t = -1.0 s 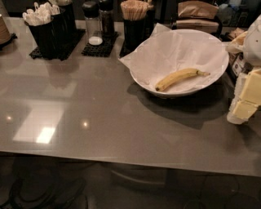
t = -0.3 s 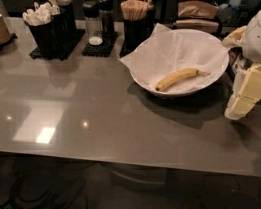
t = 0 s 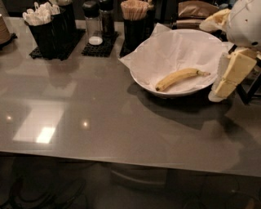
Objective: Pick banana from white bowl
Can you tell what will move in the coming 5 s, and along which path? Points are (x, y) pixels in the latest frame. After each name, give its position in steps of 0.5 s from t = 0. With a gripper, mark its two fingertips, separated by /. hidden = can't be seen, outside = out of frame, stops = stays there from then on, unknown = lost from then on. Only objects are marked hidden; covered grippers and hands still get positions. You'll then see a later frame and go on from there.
robot gripper: (213, 98)/(201, 27) (197, 88)/(178, 19) (196, 87)/(178, 22) (193, 86)/(175, 25) (190, 85)/(172, 28) (187, 81)/(172, 33) (185, 78)/(173, 38) (182, 77)/(173, 43) (178, 80)/(170, 47) (175, 84)/(167, 53) (173, 87)/(165, 58)

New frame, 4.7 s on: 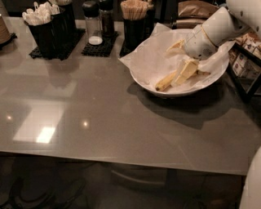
yellow banana: (180, 77) (180, 77) (180, 77) (179, 77) (178, 78) (182, 74) (193, 62) (200, 49) (199, 40) (198, 38) (199, 41)
robot gripper: (173, 85)/(166, 55) (173, 87)/(165, 60) (172, 90)/(165, 64) (171, 88)/(165, 68) (169, 87)/(165, 72) (172, 81)/(169, 70) (181, 65)/(178, 53) (190, 49)/(188, 34) (193, 39)/(193, 24) (192, 36)/(194, 21) (192, 38)/(195, 24)

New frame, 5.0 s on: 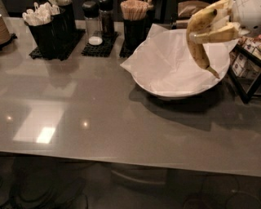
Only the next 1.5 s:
yellow banana: (199, 41) (200, 51) (200, 62) (201, 69)
robot gripper: (192, 38)/(195, 24) (193, 47)/(196, 35) (194, 57)/(197, 45) (194, 64)/(198, 51)

